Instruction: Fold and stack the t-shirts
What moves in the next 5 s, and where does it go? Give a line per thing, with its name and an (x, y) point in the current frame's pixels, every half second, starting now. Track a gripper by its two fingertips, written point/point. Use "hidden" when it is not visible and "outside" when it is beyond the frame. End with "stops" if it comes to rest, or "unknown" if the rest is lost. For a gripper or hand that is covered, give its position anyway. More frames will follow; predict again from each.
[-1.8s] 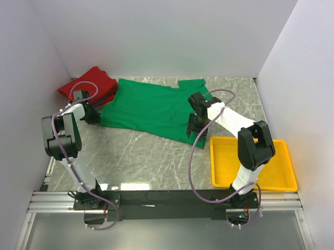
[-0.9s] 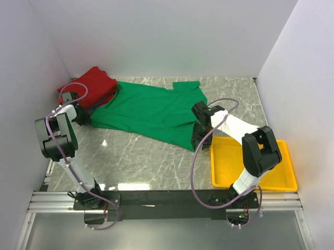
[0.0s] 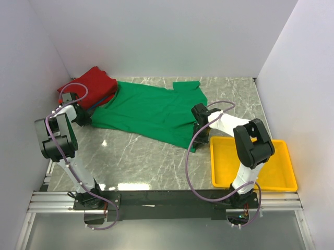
green t-shirt: (153, 111) (152, 116) (154, 126) (154, 133) (153, 135) (153, 136) (153, 136) (153, 136) (150, 145) (148, 150) (148, 151)
robot's left gripper: (91, 123)/(91, 123) (90, 129)/(90, 129) (89, 140)/(89, 140) (86, 145)/(86, 145) (75, 147)/(87, 134) (96, 126)/(110, 117) (108, 131)/(120, 122) (108, 134)/(119, 123) (104, 149)/(116, 137) (100, 158)/(111, 144) (94, 140)/(107, 127)
robot's right gripper: (195, 147)/(196, 148) (197, 152)/(197, 152) (203, 163)/(203, 163) (203, 171)/(203, 171) (194, 158)/(205, 160) (177, 140)/(188, 140) (174, 138)/(184, 138) (178, 140)/(187, 140) (178, 145)/(187, 145) (177, 152)/(186, 152) (176, 134)/(185, 134)

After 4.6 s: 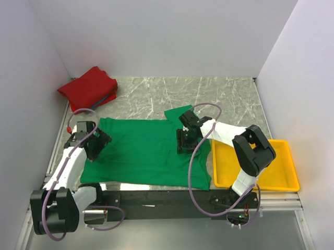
green t-shirt: (148, 151) (148, 151) (148, 151) (148, 151) (148, 151) (148, 151) (149, 151) (150, 151) (151, 150) (151, 146) (151, 140)
robot's left gripper: (98, 155)/(109, 141) (95, 137)/(107, 125) (94, 123)/(106, 112) (95, 124)/(107, 113) (94, 124)/(107, 114) (95, 124)/(106, 115) (97, 122)/(104, 117) (99, 120)/(101, 118) (100, 118)/(100, 118) (102, 110)/(102, 110) (105, 108)/(105, 108)
robot's right gripper: (178, 152)/(186, 153) (177, 125)/(186, 126) (188, 109)/(195, 110) (188, 106)/(195, 108) (186, 106)/(192, 107) (185, 105)/(190, 106) (185, 105)/(189, 106) (186, 105)/(189, 106) (188, 107)/(188, 107) (191, 97)/(191, 97) (189, 100)/(189, 100)

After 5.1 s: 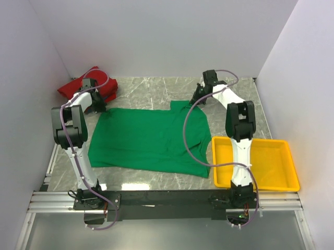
green t-shirt: (151, 139) (151, 140) (150, 144) (149, 148) stops
robot's left gripper: (105, 110)/(105, 110) (103, 113)/(103, 113) (99, 119)/(99, 119) (94, 123)/(94, 123) (92, 128)/(93, 128) (81, 133)/(92, 126) (99, 126)/(109, 120) (102, 132)/(113, 126) (102, 134)/(113, 128) stops
robot's right gripper: (189, 103)/(189, 103) (183, 110)/(183, 110) (185, 123)/(185, 123) (190, 138)/(190, 138) (191, 145)/(191, 145) (191, 157)/(197, 159) (185, 147)/(193, 148) (168, 155)/(176, 155) (167, 155)/(174, 154) (170, 154)/(171, 154) (170, 154)/(170, 154)

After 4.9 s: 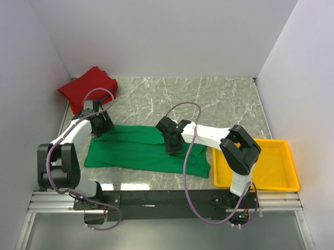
green t-shirt: (148, 149) (148, 149) (148, 149) (148, 149) (148, 148) (147, 145) (146, 143) (146, 143) stops
robot's left gripper: (102, 135)/(113, 129) (102, 136)/(113, 130) (102, 136)/(113, 130) (104, 135)/(115, 129) (107, 137)/(117, 131) (105, 149)/(116, 141) (103, 141)/(113, 134) (109, 137)/(120, 130) (113, 135)/(124, 129) (117, 140)/(127, 134) (118, 139)/(128, 133)
robot's right gripper: (171, 154)/(171, 154) (164, 154)/(164, 154) (160, 157)/(169, 155) (172, 150)/(182, 149) (181, 144)/(190, 145) (177, 131)/(186, 132) (174, 122)/(183, 123) (178, 116)/(187, 117) (184, 145)/(193, 146) (178, 135)/(188, 137) (177, 129)/(186, 129)

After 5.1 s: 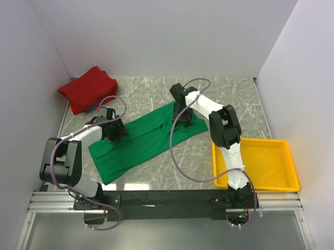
green t-shirt: (146, 140) (147, 132) (148, 132) (148, 132) (149, 132) (155, 133) (161, 133) (163, 134) stops
robot's left gripper: (119, 139)/(128, 134) (121, 136)/(130, 131) (117, 146)/(126, 140) (117, 150)/(126, 144) (119, 150)/(127, 145) (129, 158)/(138, 153) (145, 166)/(154, 161) (156, 161)/(167, 157) (132, 163)/(143, 157) (123, 169)/(135, 163) (119, 170)/(131, 163)
robot's right gripper: (177, 125)/(185, 126) (175, 112)/(183, 114) (174, 101)/(182, 102) (174, 116)/(182, 117) (176, 120)/(184, 121) (181, 112)/(189, 113) (185, 108)/(192, 110) (186, 108)/(194, 110) (185, 121)/(193, 122) (180, 161)/(189, 161) (177, 176)/(186, 177)

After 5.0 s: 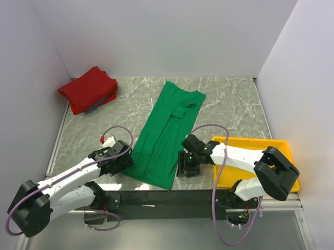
green t-shirt: (164, 134) (164, 134) (164, 134) (164, 134) (165, 135) (167, 136) (169, 137) (170, 130) (170, 125) (170, 120) (170, 119)
robot's left gripper: (119, 170)/(131, 163) (121, 169)/(129, 165) (123, 169)/(130, 166) (126, 170)/(131, 167) (129, 169)/(129, 169) (135, 173)/(135, 173) (140, 176)/(140, 176) (144, 164)/(144, 164) (147, 143)/(147, 143) (151, 123)/(151, 123) (153, 120)/(153, 120)
robot's right gripper: (177, 175)/(186, 176) (172, 182)/(181, 182) (169, 186)/(177, 186) (165, 188)/(173, 188) (169, 188)/(169, 188) (175, 188)/(175, 188) (183, 187)/(183, 187) (178, 172)/(178, 172) (180, 150)/(180, 150) (182, 132)/(182, 132) (186, 130)/(186, 130)

